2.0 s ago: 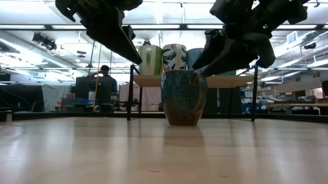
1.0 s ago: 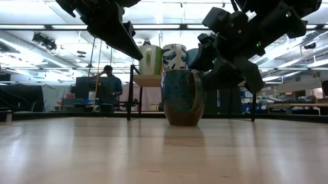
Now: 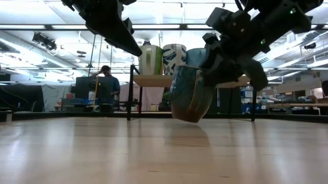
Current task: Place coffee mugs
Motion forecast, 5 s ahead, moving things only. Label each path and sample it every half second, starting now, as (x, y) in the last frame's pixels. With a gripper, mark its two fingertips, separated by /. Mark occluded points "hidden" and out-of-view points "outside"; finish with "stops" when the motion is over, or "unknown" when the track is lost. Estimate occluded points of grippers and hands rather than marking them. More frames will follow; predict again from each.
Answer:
blue and brown glazed mug: (192, 94) (203, 78) (213, 62) (224, 47) (227, 49) (229, 52) (230, 54) (230, 57) (229, 59) stops
robot's right gripper: (193, 85)/(190, 80) (212, 62)/(208, 59) (222, 45)/(218, 44) (226, 35)/(222, 35) (234, 30)/(231, 29) (232, 40)/(229, 39) (231, 49)/(228, 49) (229, 51)/(226, 51) (229, 54)/(226, 53) (230, 54)/(226, 53) (232, 44)/(228, 43)

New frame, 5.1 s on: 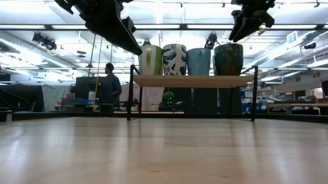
robot's left gripper: (141, 54)/(137, 52) (145, 53)/(141, 52) (138, 55)/(135, 53) (126, 45)/(123, 42) (117, 38)/(115, 34) (113, 51)/(110, 48) (101, 46)/(98, 43) (88, 47)/(85, 44) (84, 48)/(81, 45) (87, 47)/(86, 44) (87, 47)/(84, 43)
robot's right gripper: (233, 42)/(229, 41) (237, 25)/(235, 26) (241, 18)/(240, 21) (245, 21)/(244, 26) (248, 17)/(246, 23) (246, 24)/(245, 30) (247, 32)/(246, 37) (248, 35)/(246, 40) (247, 45)/(245, 52) (247, 40)/(245, 45) (247, 40)/(245, 45)

